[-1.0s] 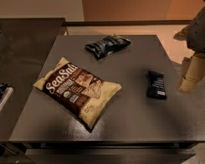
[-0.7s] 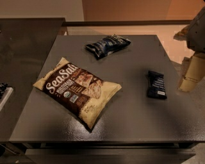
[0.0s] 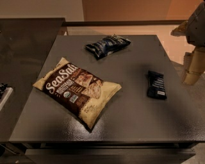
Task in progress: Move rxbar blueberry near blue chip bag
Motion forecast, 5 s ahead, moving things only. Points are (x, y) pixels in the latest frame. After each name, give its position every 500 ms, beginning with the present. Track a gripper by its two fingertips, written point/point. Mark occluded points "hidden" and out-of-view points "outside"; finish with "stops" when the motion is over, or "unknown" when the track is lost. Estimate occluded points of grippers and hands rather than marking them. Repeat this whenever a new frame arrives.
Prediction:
robot gripper with tan fingers: (171, 34)/(185, 85) (164, 35)/(185, 83) (159, 40)/(185, 85) (154, 46)/(186, 89) (150, 52)/(186, 93) (145, 58)/(187, 94) (142, 63)/(185, 97) (140, 68)/(181, 99) (140, 74)/(175, 100) (146, 80)/(167, 96) (149, 82)/(163, 93)

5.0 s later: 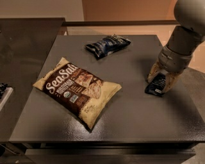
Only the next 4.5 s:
dark blue rxbar snack bar: (157, 84) (155, 81) (153, 75) (150, 66) (146, 56) (139, 50) (134, 46) (131, 47) (128, 47) (126, 52)
robot gripper with tan fingers: (149, 82)/(163, 93) (147, 78)/(160, 89) (146, 71)/(158, 82) (144, 61)/(154, 73) (142, 49)/(150, 62) (135, 45)/(142, 56) (130, 43)/(136, 53) (127, 43)/(132, 53) (124, 42)/(130, 53) (122, 35)/(133, 60)

